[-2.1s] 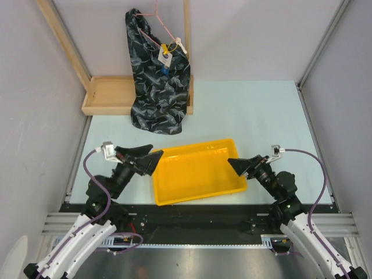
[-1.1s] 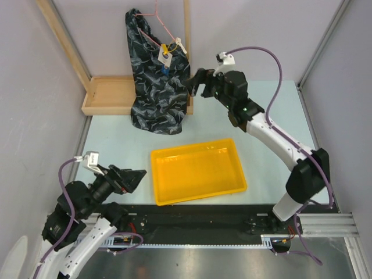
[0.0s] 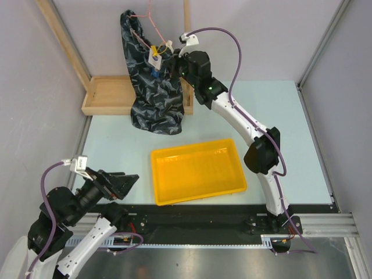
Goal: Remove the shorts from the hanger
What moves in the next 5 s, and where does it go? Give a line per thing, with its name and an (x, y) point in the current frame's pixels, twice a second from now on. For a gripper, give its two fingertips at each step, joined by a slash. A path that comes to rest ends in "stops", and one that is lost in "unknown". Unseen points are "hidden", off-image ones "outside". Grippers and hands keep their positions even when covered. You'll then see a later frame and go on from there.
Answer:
dark patterned shorts: (153, 80) (142, 72) (132, 76) (131, 114) (138, 152) (136, 163) (135, 167) (135, 169) (140, 170) stops
pink wire hanger: (151, 33) (142, 24) (131, 32) (122, 75) (125, 115) (126, 129) (126, 135) (126, 135) (129, 136) (128, 139) (122, 140)
robot's left gripper: (124, 173)/(137, 175) (124, 174)/(136, 177) (119, 175)/(128, 179) (103, 165)/(109, 174) (117, 110)/(130, 116) (108, 107)/(124, 109) (126, 106)/(126, 106) (122, 104)/(122, 104) (128, 108)/(128, 108) (126, 110)/(126, 110) (115, 114)/(115, 114)
robot's right gripper: (165, 61)/(165, 61) (154, 55)/(154, 55) (150, 55)/(150, 55) (159, 107)/(159, 107) (167, 145)/(167, 145) (171, 151)/(171, 151) (170, 154)/(170, 154) (174, 149)/(186, 134) (167, 143)/(176, 133) (167, 140)/(168, 138) (180, 134)/(180, 134)

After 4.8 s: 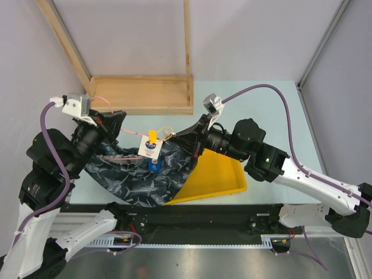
dark patterned shorts: (141, 172) (145, 171) (159, 177) (164, 169) (197, 150) (232, 155) (187, 165) (188, 169) (190, 174) (190, 176) (189, 177)
pink wire hanger: (127, 140) (118, 140) (122, 137) (121, 148) (115, 161) (117, 165) (114, 168) (109, 171) (114, 172) (116, 173) (118, 174)
robot's left gripper: (122, 111)/(122, 111) (94, 114)/(95, 114) (88, 110)/(88, 110) (111, 113)/(111, 113) (87, 134)/(87, 134) (94, 137)/(94, 137) (89, 142)/(89, 142) (83, 144)/(83, 144) (86, 146)/(86, 146) (94, 147)/(94, 147) (98, 147)/(98, 147)
robot's right gripper: (170, 137)/(170, 137) (195, 132)/(195, 132) (191, 139)/(191, 139) (181, 127)/(181, 127) (225, 94)/(225, 94) (198, 96)/(198, 96) (162, 110)/(162, 110) (183, 114)/(183, 114) (209, 162)/(209, 162) (204, 179)/(211, 178) (202, 180)/(220, 174)

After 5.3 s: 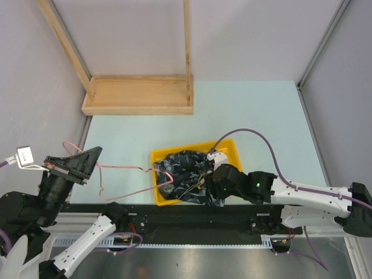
pink wire hanger: (120, 174) (120, 177) (120, 178) (134, 175) (136, 171) (136, 172) (137, 169) (143, 126) (150, 55) (152, 23) (156, 25)
robot's left gripper: (99, 147)/(99, 147) (100, 150)/(100, 150) (100, 151)/(100, 151) (124, 147)/(124, 147) (140, 144)/(140, 144) (141, 144)/(141, 144) (140, 144)/(141, 145) (102, 143)/(120, 146) (110, 156)/(125, 161) (112, 160)/(126, 165) (114, 161)/(127, 166)
robot's right gripper: (207, 192)/(218, 187) (205, 192)/(210, 188) (205, 183)/(206, 183) (204, 174)/(221, 168) (196, 186)/(205, 175) (185, 198)/(192, 188) (181, 190)/(181, 190) (181, 165)/(181, 165) (179, 97)/(179, 97) (163, 56)/(163, 56) (177, 55)/(177, 55)

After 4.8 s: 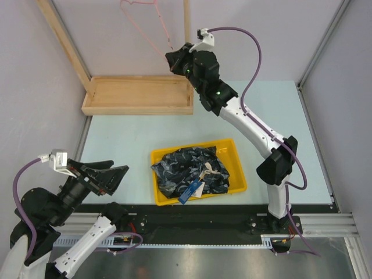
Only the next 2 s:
pink wire hanger: (151, 22) (161, 29) (169, 29) (178, 31) (178, 31)
robot's left gripper: (113, 161)/(126, 166) (117, 162)/(130, 167) (121, 163)/(134, 167) (147, 164)/(156, 168) (163, 170)/(169, 172)
robot's right gripper: (168, 53)/(168, 53) (177, 60)/(177, 60) (177, 67)/(189, 73) (186, 100)/(208, 101) (223, 155)/(241, 153)

